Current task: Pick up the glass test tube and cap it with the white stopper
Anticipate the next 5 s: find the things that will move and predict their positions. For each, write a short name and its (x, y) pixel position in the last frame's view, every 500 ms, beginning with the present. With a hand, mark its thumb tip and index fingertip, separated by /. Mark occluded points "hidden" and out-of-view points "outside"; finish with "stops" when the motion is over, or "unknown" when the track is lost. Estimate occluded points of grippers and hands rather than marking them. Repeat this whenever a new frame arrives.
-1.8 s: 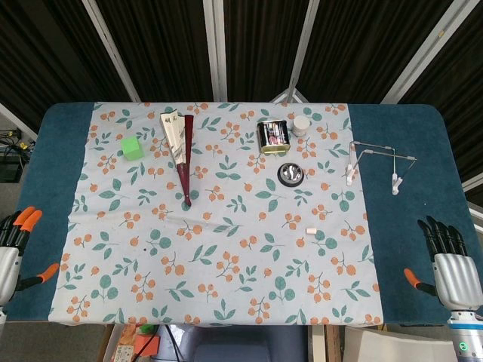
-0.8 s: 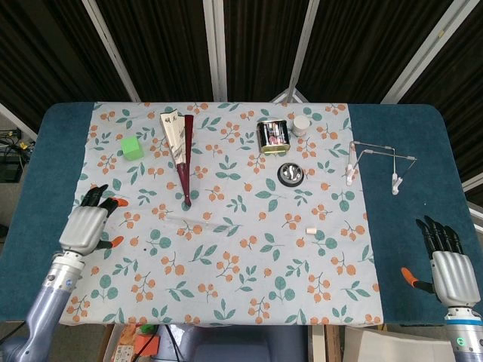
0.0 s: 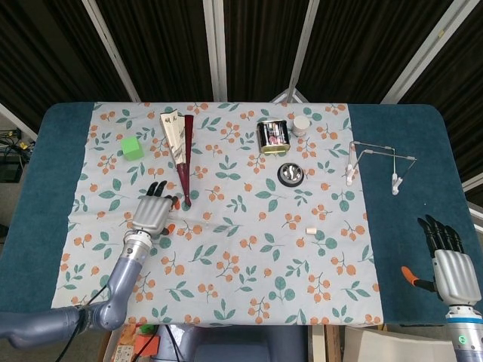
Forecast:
glass test tube: (196, 222) (196, 222) (196, 222) (196, 222) (198, 222) (204, 219) (207, 213) (205, 206) (199, 197) (192, 193) (186, 191)
left robot hand: (173, 225)/(178, 207) (184, 228)/(187, 214) (186, 228)/(189, 216) (186, 227)/(189, 216) (189, 226)/(192, 216) (195, 224)/(197, 214) (199, 220)/(200, 209) (196, 213)/(195, 203) (191, 204)/(190, 194) (183, 200)/(181, 189) (177, 197)/(175, 186)
right robot hand: (403, 268)/(419, 219) (404, 268)/(420, 219) (404, 268)/(421, 219) (403, 268)/(421, 219) (402, 268)/(421, 219) (402, 268)/(420, 219) (397, 267)/(414, 218) (384, 263)/(396, 214) (361, 256)/(362, 220) (338, 249)/(335, 221) (318, 241)/(315, 220)

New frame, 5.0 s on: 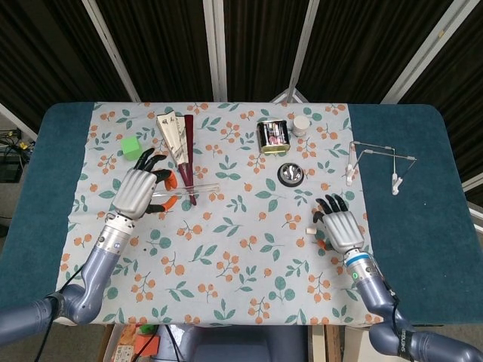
glass test tube: (186, 191) (186, 190) (187, 190) (188, 190) (191, 191) (202, 190) (218, 186) (220, 186) stops
white stopper: (311, 231) (311, 231) (311, 231) (312, 230) (311, 222) (309, 196) (305, 170) (295, 169) (281, 166) (273, 164) (269, 165)
left robot hand: (177, 197)/(175, 186) (177, 196)/(177, 186) (178, 196)/(178, 186) (179, 195)/(179, 186) (182, 196)/(182, 186) (194, 196)/(193, 186) (212, 194)/(209, 183) (214, 194)/(211, 184) stops
right robot hand: (318, 241)/(315, 220) (315, 238)/(312, 221) (314, 236)/(312, 223) (314, 236)/(314, 225) (313, 227)/(314, 217) (311, 201)/(312, 191) (307, 175)/(307, 165) (297, 173)/(296, 164) (283, 170)/(281, 161) (275, 168)/(273, 159) (272, 170)/(270, 160)

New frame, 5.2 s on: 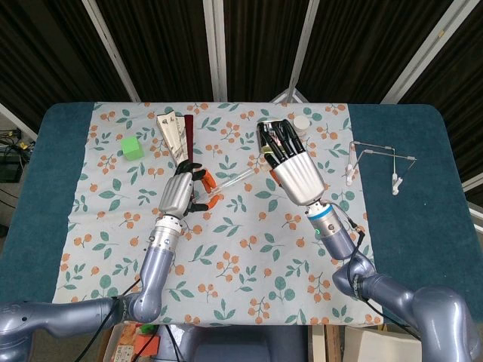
glass test tube: (224, 186) (226, 189) (225, 189) (228, 189) (231, 189) (233, 192) (234, 192) (235, 195) stops
left robot hand: (217, 196)/(214, 186) (219, 200)/(217, 190) (219, 199)/(216, 190) (221, 201)/(219, 192) (223, 202)/(221, 193) (225, 204)/(223, 195) (227, 206)/(224, 197) (228, 208)/(225, 198) stops

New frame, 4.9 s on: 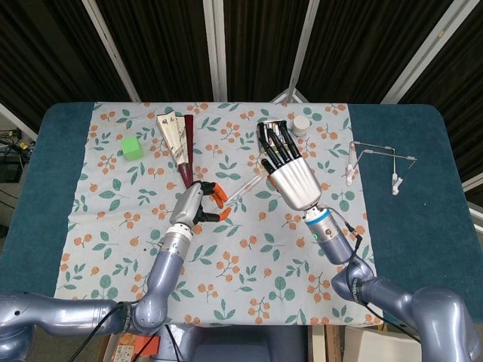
glass test tube: (235, 196) (237, 196) (240, 196) (241, 196) (242, 195) (239, 201) (230, 204) (229, 209) (229, 219) (229, 227) (226, 231)
white stopper: (264, 173) (265, 175) (266, 176) (267, 176) (269, 174) (272, 192) (263, 195) (262, 201) (263, 213) (260, 221) (256, 227)
left robot hand: (229, 209)/(226, 200) (231, 209)/(227, 200) (232, 209)/(229, 200) (235, 208)/(230, 199) (235, 207)/(231, 198) (231, 209)/(229, 200) (223, 211)/(222, 201) (223, 216)/(221, 207) (225, 225)/(223, 216) (222, 232)/(221, 222) (218, 237)/(217, 228)
right robot hand: (269, 177)/(264, 167) (269, 179)/(264, 168) (271, 179)/(265, 169) (271, 179)/(265, 168) (273, 177)/(259, 149) (285, 173)/(270, 139) (299, 174)/(285, 139) (305, 170)/(292, 134) (310, 167)/(298, 132) (325, 173)/(315, 137) (328, 175)/(320, 138)

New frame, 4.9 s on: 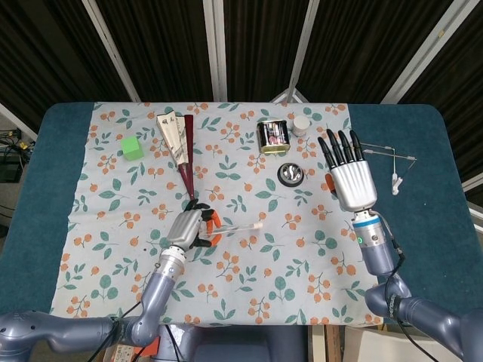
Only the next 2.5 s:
glass test tube: (227, 230) (221, 237) (217, 240) (213, 242) stops
white stopper: (257, 225) (250, 233) (246, 237) (242, 237) stops
left robot hand: (220, 235)/(219, 226) (211, 242)/(211, 233) (206, 246)/(206, 236) (203, 249)/(203, 238) (193, 247)/(194, 229) (164, 242)/(162, 196)
right robot hand: (327, 175)/(319, 138) (331, 177)/(324, 139) (332, 178)/(326, 140) (333, 179)/(328, 141) (340, 187)/(336, 148) (363, 210)/(369, 164)

